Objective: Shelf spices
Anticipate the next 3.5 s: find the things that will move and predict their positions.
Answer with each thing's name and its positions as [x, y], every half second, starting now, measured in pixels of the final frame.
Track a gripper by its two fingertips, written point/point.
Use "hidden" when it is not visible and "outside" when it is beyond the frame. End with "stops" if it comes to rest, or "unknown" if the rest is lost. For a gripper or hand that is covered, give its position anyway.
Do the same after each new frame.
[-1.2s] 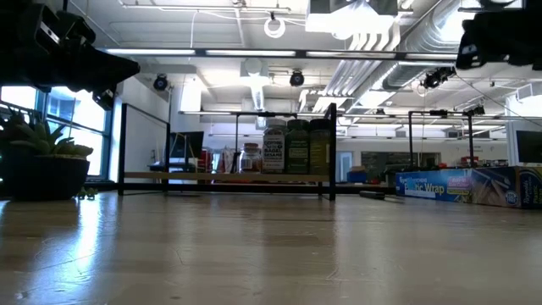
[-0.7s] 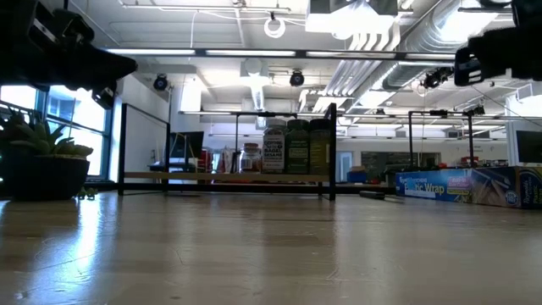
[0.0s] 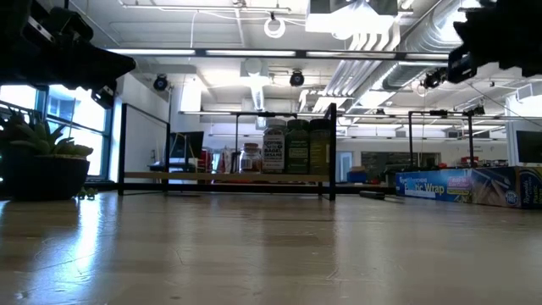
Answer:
robot's left gripper: [135, 64]/[134, 63] [135, 64]/[134, 63] [130, 59]/[129, 58] [117, 49]/[116, 48] stops
robot's right gripper: [464, 15]/[454, 21] [433, 67]/[428, 74] stops

